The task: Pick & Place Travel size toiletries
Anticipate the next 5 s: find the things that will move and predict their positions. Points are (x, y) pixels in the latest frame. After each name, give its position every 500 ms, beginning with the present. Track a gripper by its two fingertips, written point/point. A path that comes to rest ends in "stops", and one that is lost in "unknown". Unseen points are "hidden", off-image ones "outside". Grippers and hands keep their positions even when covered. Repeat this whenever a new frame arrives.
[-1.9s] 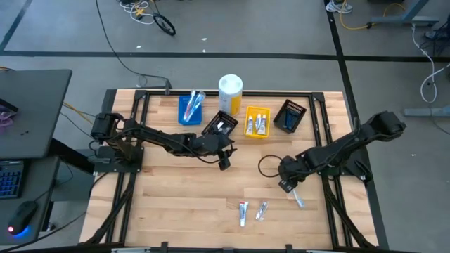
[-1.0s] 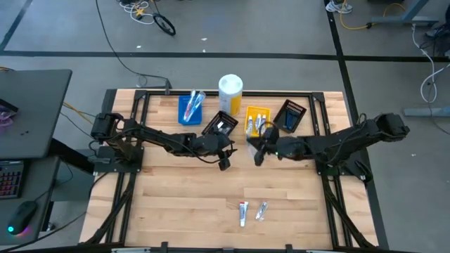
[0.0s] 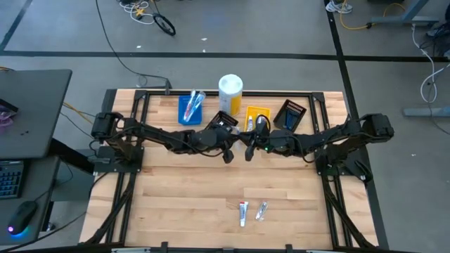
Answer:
plastic-wrapped toothbrush: (236, 137) (226, 127) (204, 109) (198, 103) hidden hidden hidden (188, 105) stops
robot's left gripper: (238, 136)/(239, 138) (229, 134)/(229, 135) (203, 106)/(204, 107) (192, 105)/(193, 105) (192, 110)/(193, 111) (192, 107)/(196, 110) (199, 109)/(204, 113) (225, 131)/(226, 137) (225, 141)/(227, 148) (226, 144)/(227, 151) (226, 150)/(228, 157)

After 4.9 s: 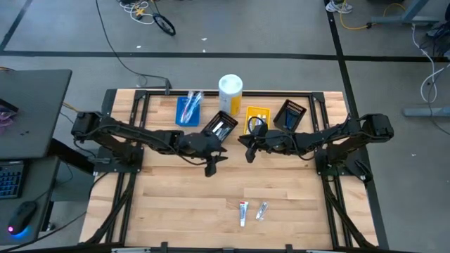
robot's right gripper: (238, 139)/(240, 137) (258, 180)/(258, 179) (251, 173)/(252, 171) (251, 184)/(249, 181) (255, 196)/(252, 194) (261, 205)/(258, 202) (258, 208)/(255, 205) (254, 206)/(252, 203) (254, 207)/(251, 204) (250, 202)/(248, 198) (249, 201)/(248, 198)

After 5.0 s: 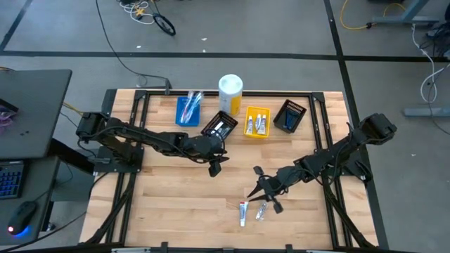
wrapped silver nail clipper: (262, 211) (262, 211) (262, 211) (261, 211) (261, 210) (259, 209) (248, 193) (237, 154) (232, 132) (232, 135) (232, 139)
robot's left gripper: (227, 152)/(229, 158) (227, 152)/(229, 158) (227, 152)/(229, 158) (227, 152)/(229, 158) (227, 152)/(229, 158) (227, 152)/(229, 158) (222, 145)/(224, 150) (206, 122)/(208, 128) (212, 122)/(215, 128) (219, 124)/(222, 131) (226, 131)/(228, 139)
robot's right gripper: (249, 201)/(248, 198) (246, 195)/(245, 191) (247, 194)/(245, 187) (262, 212)/(256, 204) (265, 211)/(260, 204) (262, 208)/(260, 204) (250, 197)/(249, 193) (235, 151)/(236, 147) (232, 138)/(233, 134) (232, 138)/(233, 134) (232, 142)/(232, 138)

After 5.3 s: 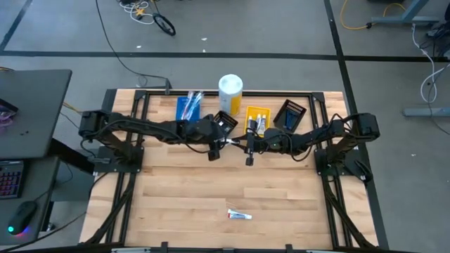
wrapped silver nail clipper: (232, 141) (232, 138) (231, 136) (231, 136) (230, 136) (222, 132) (217, 129) (219, 131) stops
robot's left gripper: (227, 134)/(228, 143) (228, 135)/(229, 142) (226, 130)/(227, 139) (227, 131)/(227, 137) (227, 133)/(227, 136) (223, 129)/(224, 132) (216, 123)/(218, 125) (216, 124)/(219, 128) (208, 120)/(211, 124) (207, 136)/(210, 141) (200, 152)/(203, 157)
robot's right gripper: (232, 142)/(232, 138) (233, 140)/(234, 136) (232, 136)/(233, 133) (232, 137)/(232, 134) (231, 137)/(232, 134) (232, 134)/(234, 129) (233, 135)/(234, 130) (233, 136)/(234, 131) (229, 159)/(229, 154) (244, 204)/(243, 198) (243, 216)/(244, 210)

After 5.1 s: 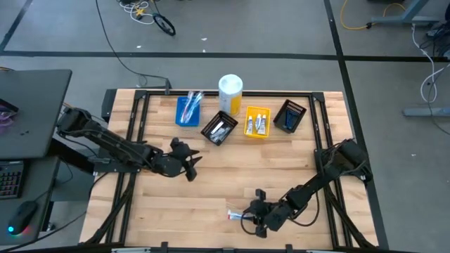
small toothpaste tube: (239, 215) (240, 212) (240, 208) (245, 182) (253, 140) (257, 123) stops
robot's left gripper: (199, 152)/(202, 157) (199, 151)/(202, 156) (199, 151)/(202, 156) (199, 151)/(202, 156) (199, 151)/(202, 156) (199, 149)/(202, 154) (198, 137)/(201, 143) (171, 120)/(172, 121) (162, 122)/(162, 122) (167, 131)/(167, 131) (171, 141)/(171, 141)
robot's right gripper: (244, 218)/(244, 212) (246, 223)/(246, 217) (246, 220)/(245, 217) (250, 163)/(251, 160) (259, 120)/(262, 118) (259, 122)/(262, 118) (247, 123)/(250, 119) (274, 123)/(275, 123) (283, 140)/(283, 140) (286, 144)/(286, 144) (289, 147)/(289, 147)

